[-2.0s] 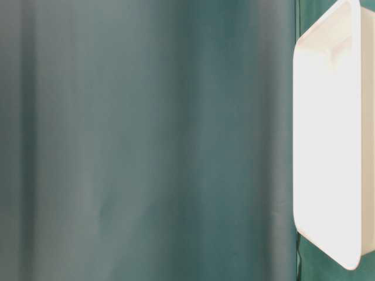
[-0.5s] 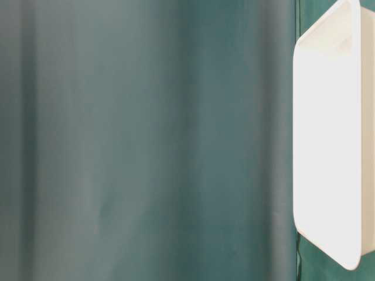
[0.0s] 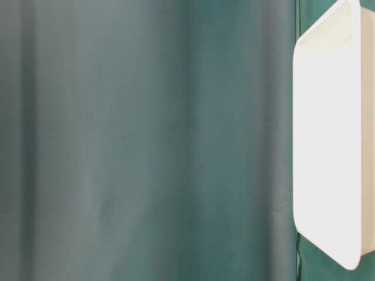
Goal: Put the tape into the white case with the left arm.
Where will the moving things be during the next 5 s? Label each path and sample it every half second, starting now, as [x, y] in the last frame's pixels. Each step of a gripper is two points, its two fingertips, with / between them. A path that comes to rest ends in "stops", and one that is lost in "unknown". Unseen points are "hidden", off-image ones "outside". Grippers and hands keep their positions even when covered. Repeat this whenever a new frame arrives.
robot's left gripper: outside outside outside outside outside outside outside outside outside outside [327, 275]/[333, 279]

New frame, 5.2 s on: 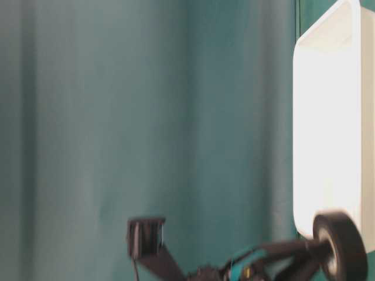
black tape roll: [340, 250] [333, 194] [326, 138] [324, 90] [346, 78] [352, 74] stops
robot's left gripper: [321, 244]/[327, 246] [301, 169]/[306, 166] [299, 119]/[304, 115] [306, 96]/[311, 91] [297, 95]/[319, 74] [302, 99]/[328, 81] [272, 157]/[295, 152] [267, 207]/[292, 218] [251, 270]/outside outside outside

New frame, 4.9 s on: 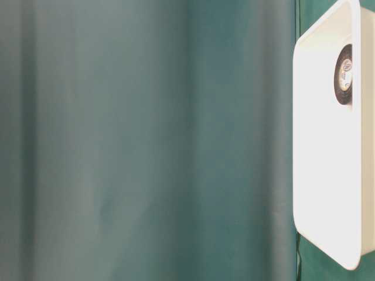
teal tape roll: hidden hidden hidden hidden hidden hidden hidden [374, 186] [352, 200] [329, 186] [323, 169]
robot's left gripper: outside [297, 279]/outside [341, 230]/outside outside outside outside outside outside [347, 202]/[359, 211] [330, 186]/[339, 190] [321, 163]/[329, 165]

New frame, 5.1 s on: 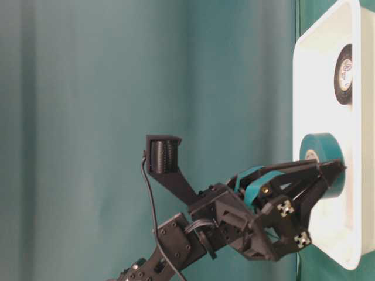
teal tape roll: [322, 166] [331, 158] [347, 147] [354, 143] stops
robot's left gripper: [323, 161]/[332, 163] [325, 157]/[334, 159] [307, 146]/[336, 149] [312, 149]/[342, 154] [292, 205]/[320, 221] [287, 262]/outside outside outside outside outside outside

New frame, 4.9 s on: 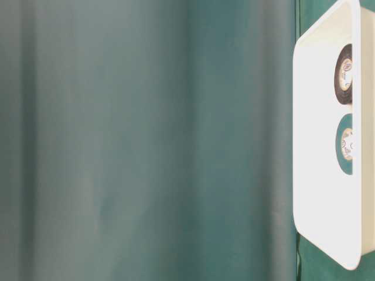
robot's left gripper: outside outside outside outside outside outside outside outside outside outside [363, 243]/outside

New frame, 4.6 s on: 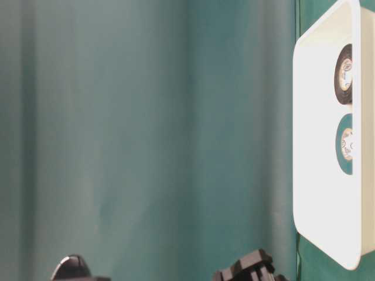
yellow tape roll: hidden hidden [319, 221] [316, 210] [312, 200] [317, 193] [332, 191] [337, 191] stops
robot's left gripper: outside [349, 233]/[366, 251] [296, 208]/[304, 211] [286, 199]/[294, 201] [292, 190]/[300, 190] [294, 190]/[302, 190] [287, 189]/[310, 190] [271, 196]/[294, 199] [268, 218]/[295, 236] [287, 247]/[318, 279] [289, 265]/outside

